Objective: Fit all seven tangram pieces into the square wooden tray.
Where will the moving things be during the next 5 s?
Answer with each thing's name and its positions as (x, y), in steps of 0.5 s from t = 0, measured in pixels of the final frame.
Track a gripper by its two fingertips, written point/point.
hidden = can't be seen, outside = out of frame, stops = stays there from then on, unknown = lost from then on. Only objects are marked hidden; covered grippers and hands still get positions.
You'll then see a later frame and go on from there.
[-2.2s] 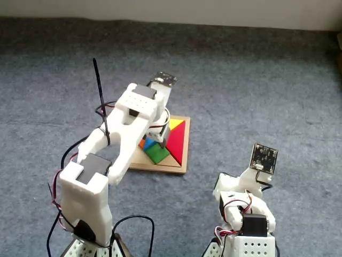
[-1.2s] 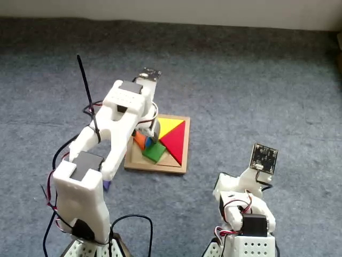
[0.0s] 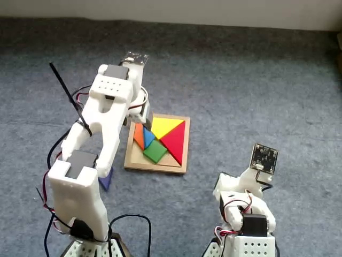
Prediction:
purple triangle: (103, 176) (103, 176) (103, 176) (103, 176) hidden (103, 176) (103, 176) (103, 176) (103, 176) (101, 176) (105, 169)
left gripper: (125, 125)/(150, 131) (125, 131)/(148, 139) (132, 140)/(154, 152) (136, 143)/(157, 157) (142, 145)/(161, 161) (145, 145)/(165, 162) (126, 154)/(149, 166) (102, 166)/(129, 171) (87, 171)/(115, 173) (87, 169)/(112, 171) (94, 162)/(117, 167)

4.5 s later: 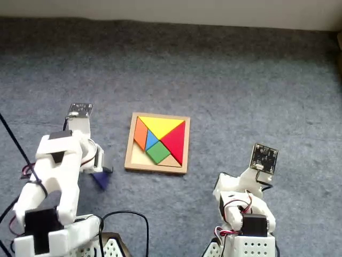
purple triangle: (101, 176) (105, 169) (109, 161) (118, 154) (139, 156) (141, 166) (140, 168) (138, 171) (139, 173) (141, 173) (142, 174)
left gripper: (87, 169)/(112, 171) (94, 162)/(117, 167) (100, 155)/(123, 163) (111, 150)/(132, 159) (134, 150)/(155, 163) (137, 157)/(161, 171) (136, 165)/(160, 181) (134, 161)/(158, 177) (131, 161)/(154, 176) (128, 162)/(148, 175) (128, 166)/(147, 179)

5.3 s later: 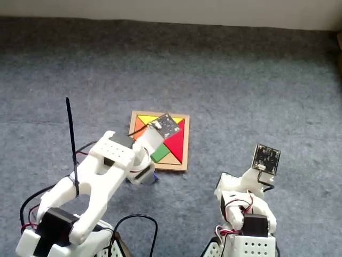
purple triangle: (142, 174) (142, 173) (140, 172) (138, 171) (137, 171) (137, 171) (137, 171) (138, 161) (139, 154) stops
left gripper: (131, 171)/(149, 184) (133, 172)/(150, 183) (131, 169)/(149, 179) (129, 166)/(148, 175) (127, 164)/(147, 172) (127, 164)/(146, 170) (126, 163)/(145, 168) (126, 156)/(144, 161) (125, 142)/(143, 145) (121, 145)/(137, 151) (118, 153)/(131, 165)

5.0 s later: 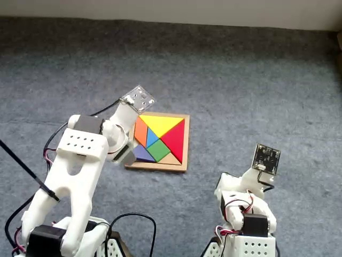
purple triangle: (139, 154) (139, 154) (139, 154) (140, 155) (143, 157) (147, 158) stops
green square: (158, 150) (158, 150) (158, 150) (158, 150) (161, 150) (164, 150) stops
small tan triangle: (169, 160) (169, 160) (169, 160) (169, 160) (173, 159) (177, 158) (180, 157) stops
left gripper: (118, 153)/(131, 165) (111, 152)/(127, 156) (110, 148)/(127, 152) (111, 155)/(123, 158) (122, 155)/(133, 158) (133, 154)/(143, 158) (142, 154)/(152, 159) (144, 160)/(154, 167) (144, 159)/(154, 166) (143, 157)/(153, 162) (137, 163)/(148, 176)

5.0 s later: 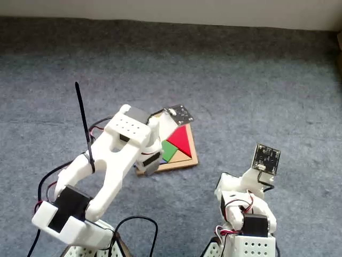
purple triangle: (149, 158) (150, 154) (150, 150) (150, 148) (150, 148) (150, 155) stops
left gripper: (137, 163)/(148, 176) (140, 149)/(149, 159) (142, 135)/(150, 141) (147, 131)/(154, 136) (152, 134)/(161, 139) (144, 133)/(152, 137) (139, 138)/(147, 142) (136, 138)/(144, 141) (130, 136)/(137, 138) (113, 138)/(120, 138) (93, 148)/(100, 148)

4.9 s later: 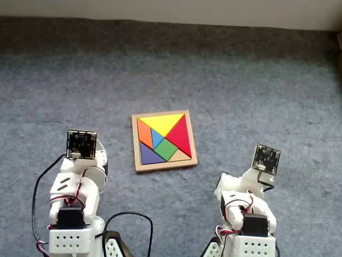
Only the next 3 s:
left gripper: (93, 146)/(100, 146) (93, 157)/(101, 158) (93, 169)/(101, 170) (93, 181)/(102, 182) stops

